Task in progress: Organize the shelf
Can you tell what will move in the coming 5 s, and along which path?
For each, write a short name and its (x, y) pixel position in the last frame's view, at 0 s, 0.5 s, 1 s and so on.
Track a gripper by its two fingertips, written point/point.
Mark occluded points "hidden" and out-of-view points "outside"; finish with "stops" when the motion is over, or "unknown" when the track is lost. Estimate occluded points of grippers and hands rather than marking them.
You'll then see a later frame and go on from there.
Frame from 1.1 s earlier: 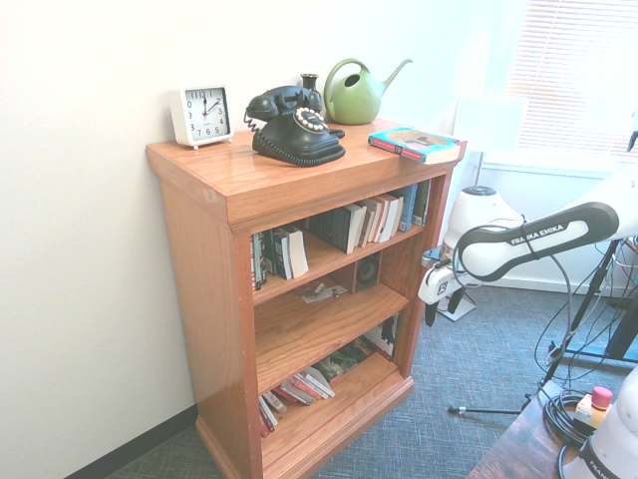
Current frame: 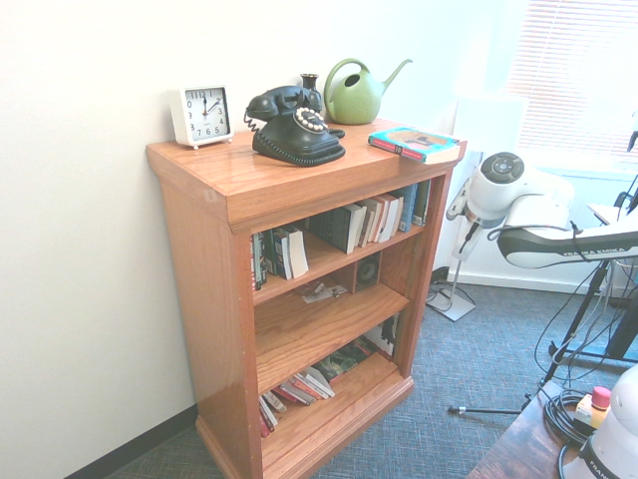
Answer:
teal and red paperback book: (414, 145) (414, 145) (414, 145) (414, 145) (414, 145) (414, 145) (414, 145) (414, 144) (416, 140) (433, 135) (463, 156)
gripper: (479, 223)/(464, 248) (481, 165)/(467, 196) (464, 149)/(453, 181) (448, 138)/(438, 169) (436, 139)/(426, 170) (430, 134)/(420, 164) (425, 135)/(417, 161) (422, 140)/(417, 153) (421, 143)/(419, 148) (441, 131)/(439, 136) (479, 151)/(474, 157)

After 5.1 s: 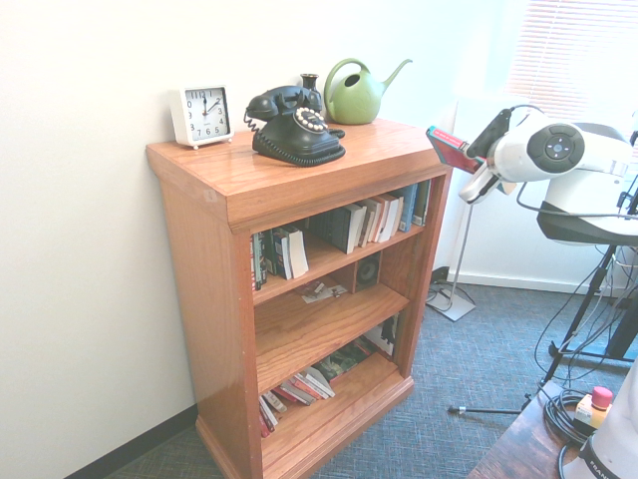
teal and red paperback book: (470, 160) (451, 201) (416, 237) (387, 247) (361, 253) (342, 249) (329, 245) (318, 245) stops
gripper: (484, 160)/(479, 165) (464, 204)/(460, 209) (429, 240)/(425, 244) (396, 251)/(392, 254) (369, 256)/(365, 260) (353, 253)/(349, 255) (340, 245)/(336, 247) (323, 245)/(319, 247) (323, 243)/(318, 246) (324, 242)/(317, 246) (337, 251)/(321, 262)

